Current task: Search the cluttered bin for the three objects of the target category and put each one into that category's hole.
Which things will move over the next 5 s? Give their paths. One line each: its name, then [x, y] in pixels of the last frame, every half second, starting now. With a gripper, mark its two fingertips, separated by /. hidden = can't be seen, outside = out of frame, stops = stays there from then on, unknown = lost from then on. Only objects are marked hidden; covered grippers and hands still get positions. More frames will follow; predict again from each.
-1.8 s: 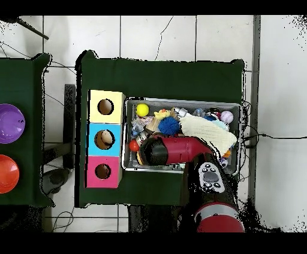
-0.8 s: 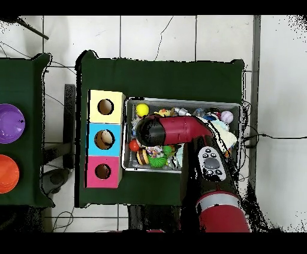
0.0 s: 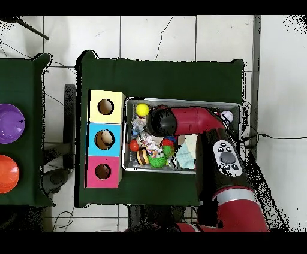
gripper: [165, 110]/[165, 110] [167, 109]/[170, 109] [163, 109]/[172, 110] [164, 111]/[173, 111] [164, 109]/[173, 109] [162, 109]/[171, 109] [161, 114]/[170, 114] [164, 116]/[164, 116] stops

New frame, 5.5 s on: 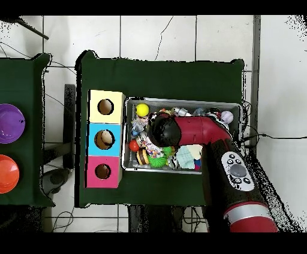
gripper: [163, 116]/[163, 116] [158, 116]/[168, 116] [157, 116]/[167, 116] [156, 116]/[165, 116] [157, 119]/[166, 119] [163, 120]/[172, 119] [164, 120]/[172, 119] [163, 120]/[172, 120] [160, 120]/[169, 119] [155, 119]/[164, 119] [154, 121]/[162, 121]

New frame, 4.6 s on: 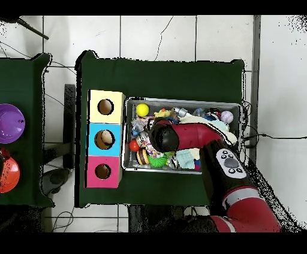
yellow plush duck: [162, 115] [162, 115] [162, 114] [163, 113] [166, 112] [166, 111] [166, 111] [166, 110] [166, 110] [167, 111] [169, 112]
gripper: [155, 119]/[164, 119] [153, 121]/[162, 121] [155, 119]/[163, 119] [160, 118]/[169, 118] [164, 116]/[173, 116] [164, 114]/[173, 114] [164, 110]/[173, 110] [165, 108]/[169, 108] [167, 108]/[167, 108] [169, 108]/[169, 108] [174, 110]/[174, 110]

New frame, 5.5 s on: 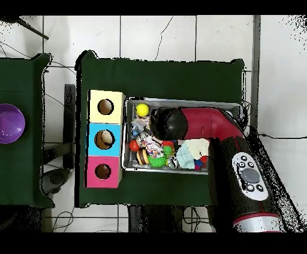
yellow plush duck: hidden hidden hidden hidden hidden hidden [106, 198] [95, 212] [96, 212] [99, 202] [98, 198]
gripper: [166, 115]/[166, 115] [144, 131]/[144, 131] [131, 139]/[131, 139] [124, 148]/[124, 148] [120, 169]/[120, 169] [118, 183]/[118, 183] [114, 196]/[114, 196] [100, 211]/[100, 211] [96, 210]/[96, 210] [101, 198]/[101, 198] [99, 197]/[99, 197]

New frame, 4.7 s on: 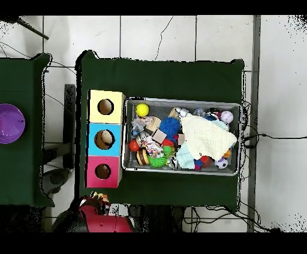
yellow plush duck: [100, 197] [97, 197] [93, 192] [97, 181] [103, 172] [103, 169] [101, 170] stops
gripper: [102, 196]/[102, 196] [97, 197]/[97, 197] [93, 188]/[93, 188] [100, 179]/[100, 179] [106, 167]/[106, 167] [104, 167]/[104, 167] [101, 168]/[101, 168] [101, 166]/[101, 166] [100, 166]/[100, 166] [100, 167]/[100, 167] [93, 166]/[103, 169]

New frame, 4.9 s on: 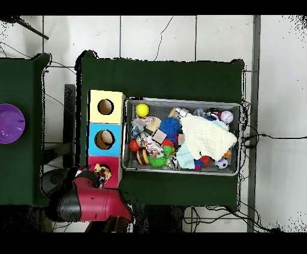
yellow plush duck: [102, 171] [102, 171] [102, 172] [102, 172] hidden hidden hidden [100, 181] hidden hidden hidden
gripper: [94, 166]/[103, 168] [93, 166]/[103, 169] [92, 166]/[102, 169] [95, 164]/[105, 166] [109, 154]/[118, 157] [109, 154]/[118, 156] [102, 164]/[112, 167] [93, 180]/[103, 182] [92, 175]/[102, 177] [94, 171]/[104, 174] [93, 168]/[103, 171]

